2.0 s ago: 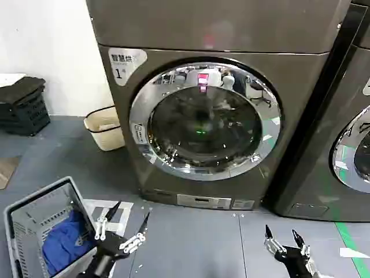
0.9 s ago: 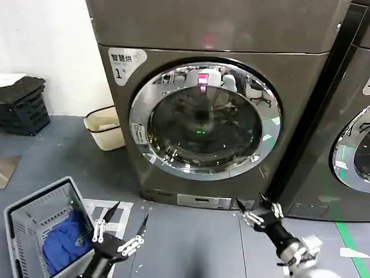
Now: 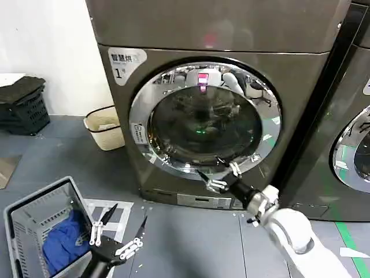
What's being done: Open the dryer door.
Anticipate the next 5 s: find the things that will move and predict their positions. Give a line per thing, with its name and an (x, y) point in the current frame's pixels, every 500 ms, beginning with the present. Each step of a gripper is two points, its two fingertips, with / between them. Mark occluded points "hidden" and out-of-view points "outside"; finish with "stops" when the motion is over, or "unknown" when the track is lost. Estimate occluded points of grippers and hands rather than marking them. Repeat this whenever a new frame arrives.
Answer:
round chrome and glass dryer door: (205, 121) (205, 121) (205, 121) (205, 121) (205, 121) (205, 121) (204, 122) (203, 127) (202, 134) (202, 142) (206, 155)
left gripper: (118, 203)/(147, 215) (117, 203)/(146, 215) (117, 203)/(146, 215) (117, 203)/(146, 215) (116, 202)/(146, 215) (116, 201)/(146, 214) (115, 201)/(146, 212) (110, 200)/(142, 210) (97, 194)/(125, 203) (79, 181)/(106, 190) (80, 160)/(104, 171)
right gripper: (196, 170)/(216, 156) (179, 161)/(200, 146) (167, 155)/(188, 141) (156, 151)/(177, 137) (147, 148)/(166, 134) (138, 148)/(156, 133) (132, 154)/(150, 138) (129, 170)/(145, 149) (135, 188)/(146, 163) (142, 208)/(149, 180) (163, 238)/(160, 202)

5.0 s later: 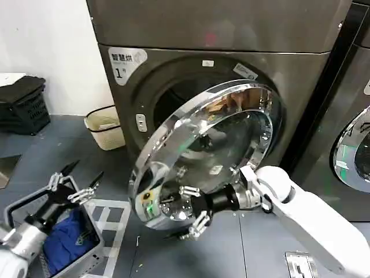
round chrome and glass dryer door: (206, 155) (210, 163) (212, 167) (230, 177) (273, 190) (318, 192) (345, 184) (346, 176) (347, 173) stops
left gripper: (80, 160)/(104, 171) (114, 157)/(136, 173) (164, 155)/(176, 183) (204, 156)/(216, 188) (243, 163)/(258, 198) (277, 169)/(293, 201) (305, 169)/(319, 200) (304, 166)/(320, 196) (264, 171)/(282, 194) (197, 181)/(217, 194) (131, 191)/(152, 194)
right gripper: (163, 238)/(160, 202) (183, 245)/(181, 209) (221, 230)/(227, 199) (274, 216)/(293, 197) (316, 213)/(341, 199) outside outside outside outside outside outside

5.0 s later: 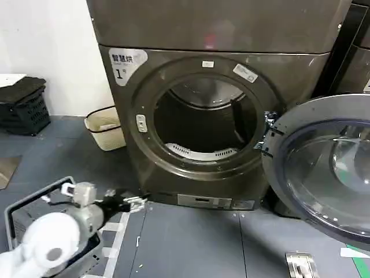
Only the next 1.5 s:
left gripper: (131, 191)/(152, 194) (98, 217)/(106, 220) (82, 243)/(88, 246) (76, 243)/(82, 246)

